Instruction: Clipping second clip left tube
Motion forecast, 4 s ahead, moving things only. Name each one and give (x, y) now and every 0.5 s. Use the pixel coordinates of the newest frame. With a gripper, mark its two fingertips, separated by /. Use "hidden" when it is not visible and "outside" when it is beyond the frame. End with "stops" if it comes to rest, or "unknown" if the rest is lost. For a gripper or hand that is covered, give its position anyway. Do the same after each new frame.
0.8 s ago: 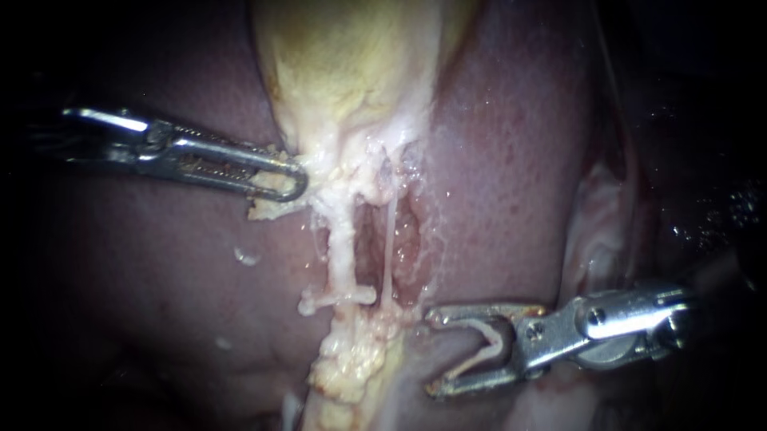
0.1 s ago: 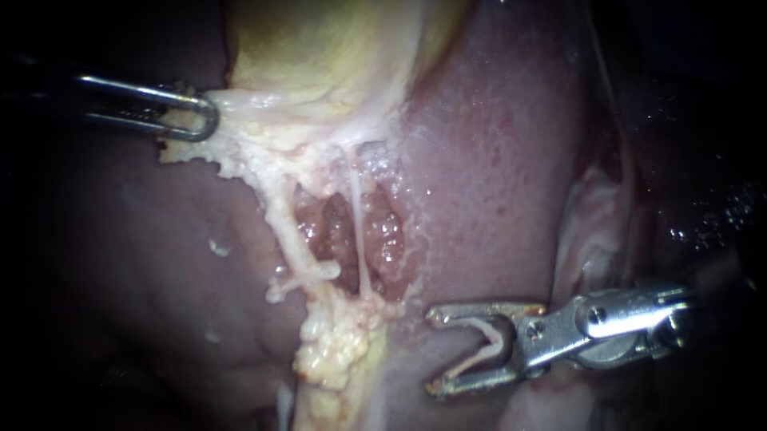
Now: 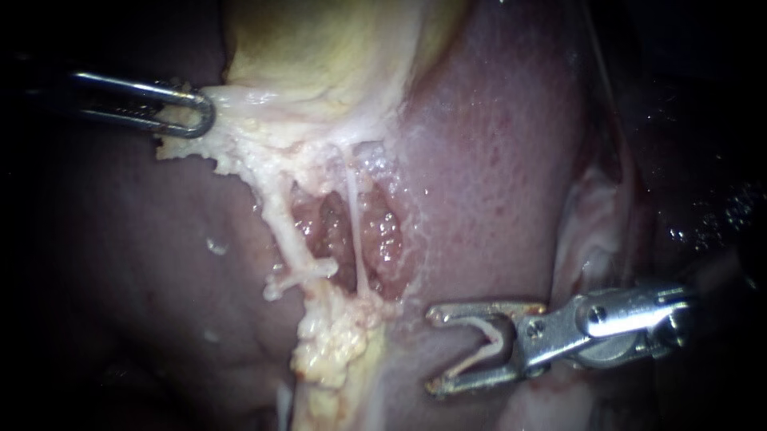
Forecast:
white surgical clip: (477, 346) (431, 329) (386, 291) (375, 277) (358, 269) (325, 289) (313, 322) (309, 330) (308, 332)
white surgical clip: (301, 277) (303, 281) (304, 284) (306, 285) (308, 286) (307, 292) (304, 316) (312, 320) (312, 321)
thick white tube (cystic duct): (288, 235) (290, 238) (292, 242) (294, 243) (295, 244) (295, 246) (291, 261) stops
left gripper: (213, 115)/(209, 122) (217, 122)/(212, 129) (223, 128)/(218, 135) (225, 130)/(220, 137) (227, 132)/(222, 139) (230, 132)/(226, 139) (230, 136)/(225, 144) stops
right gripper: (428, 314)/(429, 388) (382, 299)/(385, 377) (337, 263)/(340, 335) (327, 252)/(332, 322) (311, 247)/(317, 315) (276, 267)/(284, 335) (260, 300)/(271, 370) (260, 328)/(266, 347) (258, 329)/(265, 348)

